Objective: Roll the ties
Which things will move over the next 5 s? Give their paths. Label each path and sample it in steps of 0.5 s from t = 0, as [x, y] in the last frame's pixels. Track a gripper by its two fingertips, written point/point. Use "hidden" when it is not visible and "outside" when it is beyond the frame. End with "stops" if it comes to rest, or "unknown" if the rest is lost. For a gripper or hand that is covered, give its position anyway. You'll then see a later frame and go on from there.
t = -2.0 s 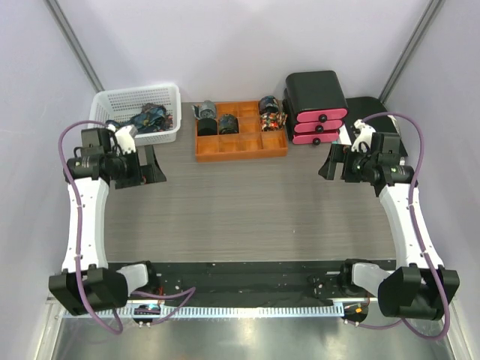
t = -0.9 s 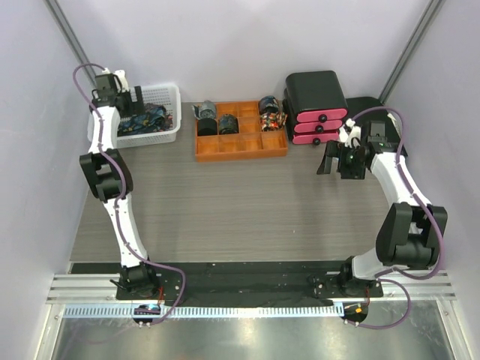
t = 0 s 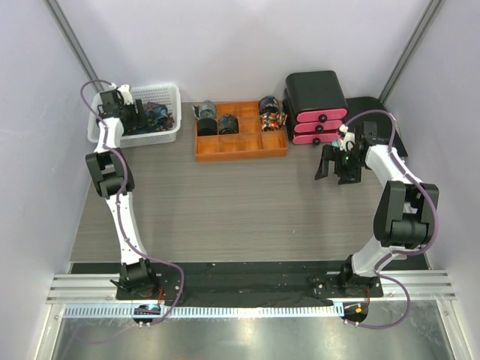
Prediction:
blue floral tie: [143, 120] [143, 119] [140, 98] [153, 84] [220, 139] [219, 197] [218, 200] [218, 200] [206, 195] [195, 191] [208, 192]
robot's left gripper: [133, 122]/[147, 120] [142, 113]/[142, 113] [123, 61]/[123, 61] [134, 31]/[134, 31] [203, 99]/[203, 99] [153, 150]/[172, 151] [250, 198]/[253, 218] [278, 212]/[277, 223] [243, 166]/[243, 167] [112, 144]/[137, 149] [114, 151]/[141, 155]
robot's right gripper: [316, 178]/[338, 183] [318, 176]/[339, 181] [317, 174]/[339, 178] [316, 166]/[337, 170] [315, 163]/[335, 165] [313, 164]/[332, 166] [314, 174]/[331, 179] [322, 174]/[338, 182] [314, 179]/[324, 184] [248, 203]/[257, 195] [238, 210]/[240, 207]

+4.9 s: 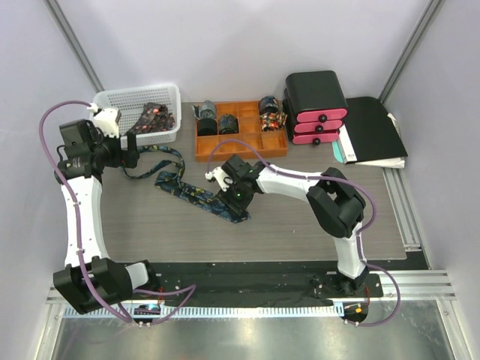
blue floral tie: [192, 191] [245, 197] [277, 200] [283, 200] [283, 200] [281, 201] [278, 202] [277, 202] [279, 207] stops
robot's left gripper: [112, 150]/[139, 154] [129, 158]/[151, 164] [166, 165]/[175, 173] [179, 152]/[186, 162] [182, 164]/[182, 164] [166, 193]/[166, 194] [161, 185]/[167, 208] [173, 190]/[179, 208] [168, 197]/[168, 204] [169, 211]/[169, 216] [170, 193]/[175, 211]
robot's right gripper: [234, 214]/[239, 206] [283, 205]/[283, 205] [348, 217]/[348, 216] [350, 216]/[351, 216] [350, 215]/[350, 214] [351, 214]/[351, 214] [348, 214]/[348, 213] [341, 212]/[345, 205] [346, 214]/[348, 210] [349, 210]/[350, 206] [346, 203]/[352, 190]

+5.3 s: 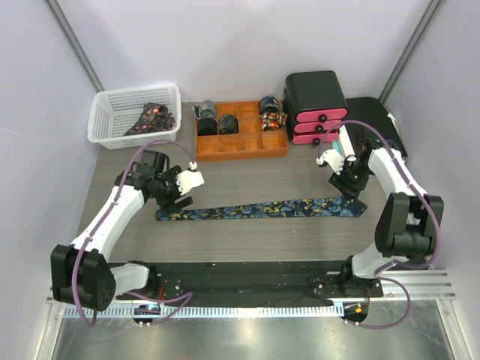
blue floral tie: [279, 209] [279, 209] [279, 209] [280, 209] [280, 208] [283, 208] [288, 206] [290, 204] stops
robot's left gripper: [172, 189]/[179, 209] [172, 196]/[180, 216] [172, 197]/[180, 216] [172, 197]/[180, 216] [171, 198]/[179, 217] [172, 200]/[178, 222] [183, 200]/[185, 213] [177, 178]/[188, 201] [171, 173]/[191, 181] [161, 200]/[175, 193] [168, 206]/[174, 199]
robot's right gripper: [346, 198]/[351, 188] [344, 202]/[349, 192] [347, 200]/[348, 197] [351, 197]/[352, 196] [349, 212]/[357, 198] [337, 217]/[345, 199] [347, 211]/[354, 197] [341, 188]/[352, 169] [279, 158]/[292, 143] [237, 218]/[241, 197] [236, 211]/[238, 194]

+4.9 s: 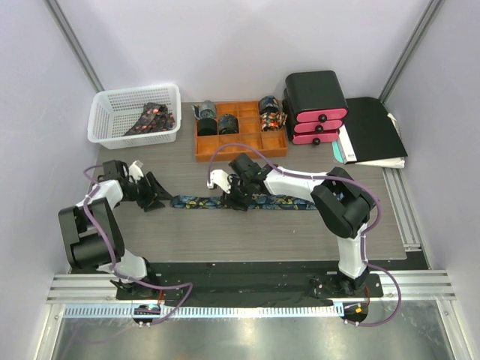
blue floral tie: [290, 202] [290, 202] [290, 202] [290, 202] [290, 202] [293, 202] [299, 203] [301, 203] [302, 203] stops
robot's left gripper: [165, 204]/[172, 197] [170, 204]/[175, 199] [170, 204]/[174, 200] [170, 204]/[171, 203] [169, 201]/[169, 200] [177, 197]/[177, 197] [185, 197]/[185, 197] [198, 198]/[199, 198] [204, 199]/[204, 199] [205, 201]/[205, 201] [209, 202]/[210, 202]
robot's right gripper: [235, 208]/[237, 194] [220, 203]/[224, 192] [189, 196]/[192, 195] [187, 203]/[189, 203] [188, 204]/[190, 204] [194, 199]/[196, 199] [204, 201]/[206, 202] [203, 202]/[204, 203] [206, 201]/[208, 202] [216, 191]/[221, 193] [216, 198]/[221, 200]

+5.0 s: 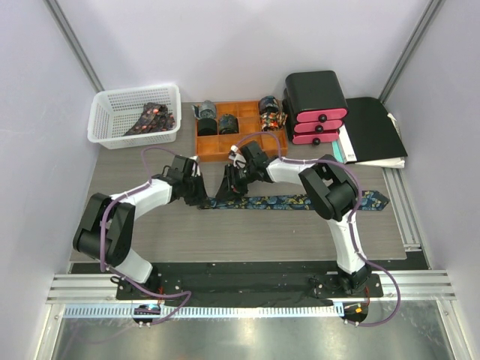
robot's left gripper: [210, 202]/[210, 202] [212, 201]/[212, 201] [199, 192]/[210, 194] [199, 198]/[203, 209] [201, 200]/[202, 207] [203, 194]/[204, 206] [204, 201]/[204, 205] [215, 199]/[215, 203] [213, 202]/[214, 206] stops
robot's right gripper: [216, 199]/[221, 200] [217, 201]/[220, 202] [220, 202]/[220, 202] [219, 202]/[219, 202] [219, 202]/[219, 202] [219, 202]/[219, 202] [219, 202]/[219, 202] [219, 201]/[220, 201] [220, 197]/[223, 199] [221, 189]/[226, 194] [223, 200]/[225, 201]

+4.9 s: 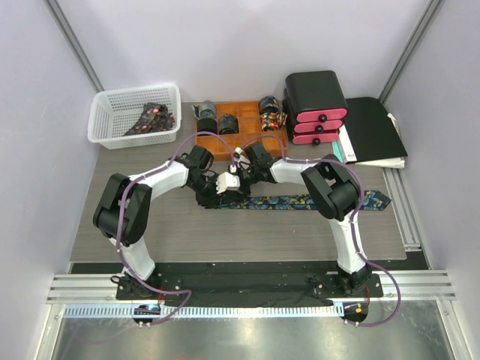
robot's left gripper: [215, 202]/[215, 207] [215, 201]/[216, 208] [214, 198]/[215, 209] [215, 194]/[216, 209] [216, 197]/[216, 206] [216, 198]/[216, 206] [216, 198]/[216, 206] [210, 195]/[210, 208] [215, 197]/[215, 208] [227, 198]/[227, 205] [230, 198]/[230, 203]
robot's right gripper: [219, 198]/[224, 201] [230, 202]/[230, 202] [231, 202]/[231, 202] [230, 204]/[230, 204] [227, 202]/[231, 204] [227, 197]/[233, 201] [228, 196]/[229, 197] stops

